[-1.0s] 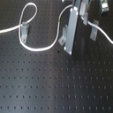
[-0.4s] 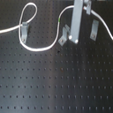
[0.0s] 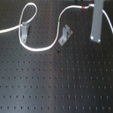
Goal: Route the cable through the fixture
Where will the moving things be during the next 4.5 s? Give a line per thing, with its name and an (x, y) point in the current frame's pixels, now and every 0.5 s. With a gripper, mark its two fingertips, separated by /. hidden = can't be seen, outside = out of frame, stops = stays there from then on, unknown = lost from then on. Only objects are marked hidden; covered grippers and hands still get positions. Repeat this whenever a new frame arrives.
robot gripper: (98, 10)/(99, 7) (94, 12)/(96, 10) (91, 15)/(92, 12) (89, 17)/(90, 14) (88, 17)/(90, 15) (88, 24)/(90, 21) (88, 23)/(89, 20) (88, 24)/(90, 21) (88, 25)/(90, 22) (89, 26)/(91, 23)

